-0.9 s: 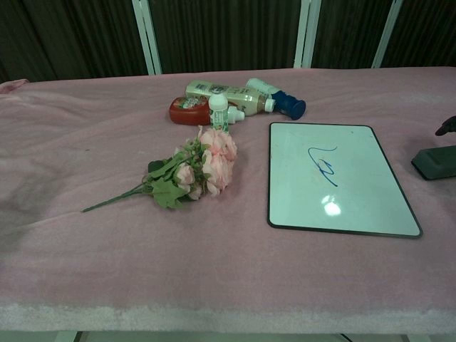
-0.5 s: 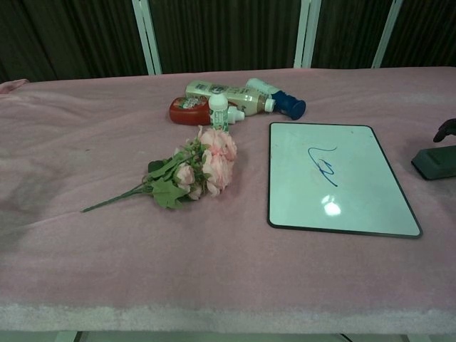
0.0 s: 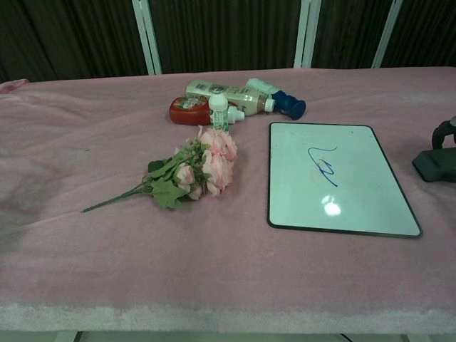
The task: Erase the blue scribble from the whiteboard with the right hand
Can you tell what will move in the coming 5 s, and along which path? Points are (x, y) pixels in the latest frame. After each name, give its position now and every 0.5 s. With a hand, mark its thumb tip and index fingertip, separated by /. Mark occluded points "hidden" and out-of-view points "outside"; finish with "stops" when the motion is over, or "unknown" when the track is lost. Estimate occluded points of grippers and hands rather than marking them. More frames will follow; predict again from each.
black whiteboard eraser: (443, 165) (443, 161) (440, 157) (403, 143) (353, 152) (335, 168) (332, 169) (333, 151) (339, 137) (364, 131) (435, 152)
right robot hand: (455, 175)/(437, 150) (443, 173)/(432, 144) (440, 162)/(425, 135) (392, 145)/(383, 120) (336, 157)/(331, 133) (317, 175)/(310, 149) (314, 178)/(307, 150) (316, 161)/(311, 133) (322, 147)/(318, 121) (345, 139)/(341, 112) (429, 165)/(419, 133)

